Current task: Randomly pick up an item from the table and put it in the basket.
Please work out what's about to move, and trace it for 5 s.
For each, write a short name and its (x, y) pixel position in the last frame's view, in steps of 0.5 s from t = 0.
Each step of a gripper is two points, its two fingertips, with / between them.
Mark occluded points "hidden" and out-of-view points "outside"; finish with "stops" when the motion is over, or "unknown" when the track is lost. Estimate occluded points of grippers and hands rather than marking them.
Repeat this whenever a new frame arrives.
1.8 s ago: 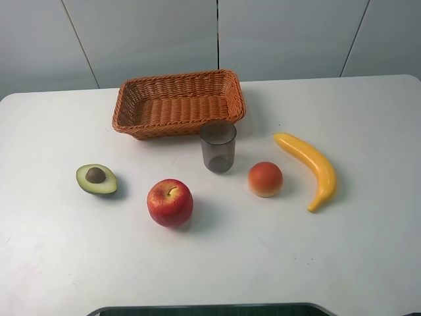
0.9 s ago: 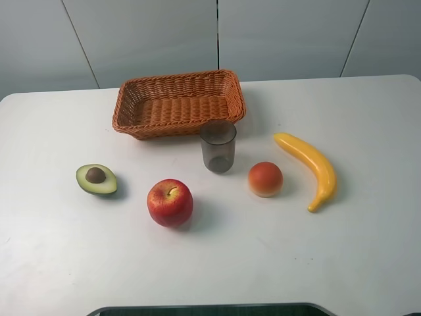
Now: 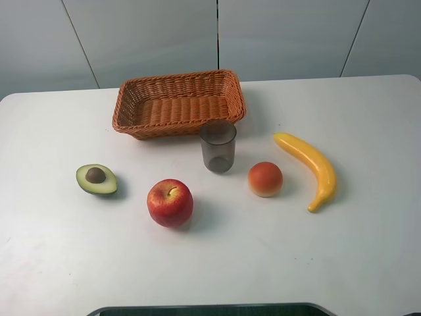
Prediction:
red apple: (170, 203) (170, 203) (170, 203) (170, 203) (170, 203) (170, 203) (169, 202) (170, 198) (170, 191) stops
black robot gripper: outside outside (359, 161)/(401, 117) (287, 194)/(329, 172) (201, 226)/(217, 203) (165, 227)/(174, 197) (166, 220)/(174, 188) (168, 216)/(175, 181) (167, 218)/(175, 179) stops

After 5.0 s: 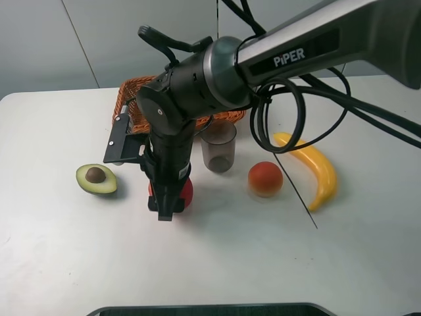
red apple: (171, 191) (172, 190) (166, 148) (189, 77) (199, 81) (205, 86) (199, 89) (193, 89) stops
black robot gripper: (165, 220)/(175, 179) (166, 219)/(176, 179) (153, 173)/(176, 139) (166, 83)/(210, 61) (181, 86)/(218, 69) (190, 91)/(223, 76) (189, 94)/(229, 75) (191, 90)/(235, 72) (223, 93)/(268, 74) (325, 112)/(383, 97) outside

